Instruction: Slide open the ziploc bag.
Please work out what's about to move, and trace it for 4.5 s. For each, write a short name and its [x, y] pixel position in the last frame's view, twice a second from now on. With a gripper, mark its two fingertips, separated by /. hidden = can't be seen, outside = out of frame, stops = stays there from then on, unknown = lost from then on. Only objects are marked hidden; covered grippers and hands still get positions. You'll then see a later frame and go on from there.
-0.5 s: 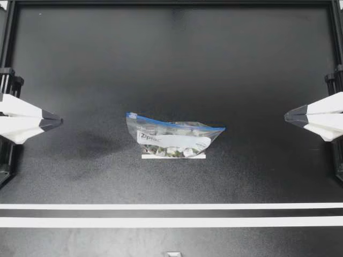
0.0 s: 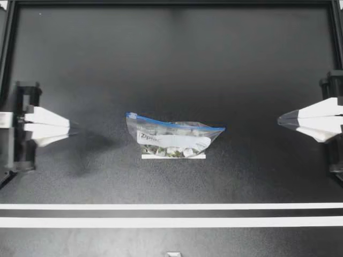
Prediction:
robot's left gripper: [72, 120]/[72, 121] [104, 113]/[105, 121] [125, 107]/[127, 130] [130, 114]/[131, 120] [131, 119]/[131, 119] [131, 120]/[131, 120] [131, 120]/[131, 120] [131, 121]/[131, 121] [125, 122]/[125, 122] [124, 122]/[124, 122]
robot's right gripper: [287, 116]/[287, 116] [258, 96]/[258, 96] [214, 99]/[215, 78] [169, 111]/[171, 87] [141, 135]/[142, 103] [139, 134]/[139, 110] [145, 124]/[145, 121] [180, 123]/[180, 121] [213, 126]/[213, 124] [222, 125]/[222, 123]

